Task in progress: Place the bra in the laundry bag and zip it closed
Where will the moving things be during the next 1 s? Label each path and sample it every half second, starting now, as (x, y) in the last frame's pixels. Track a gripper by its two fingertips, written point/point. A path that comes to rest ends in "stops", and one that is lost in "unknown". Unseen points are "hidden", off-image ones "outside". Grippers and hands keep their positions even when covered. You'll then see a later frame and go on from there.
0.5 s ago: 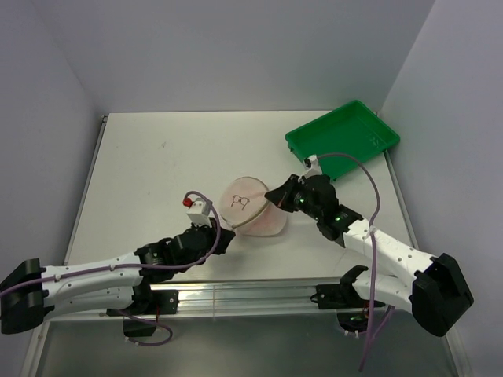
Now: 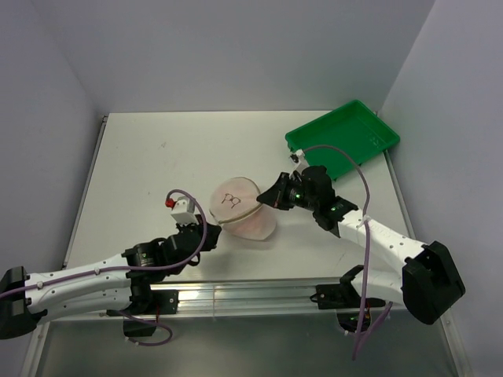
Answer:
pink mesh laundry bag: (242, 210) (257, 198) (258, 210)
robot's left gripper: (217, 227)/(219, 226) (195, 202)/(217, 200) (194, 202)/(222, 202)
robot's right gripper: (259, 197)/(259, 197) (241, 187)/(247, 189) (274, 172)/(292, 173)

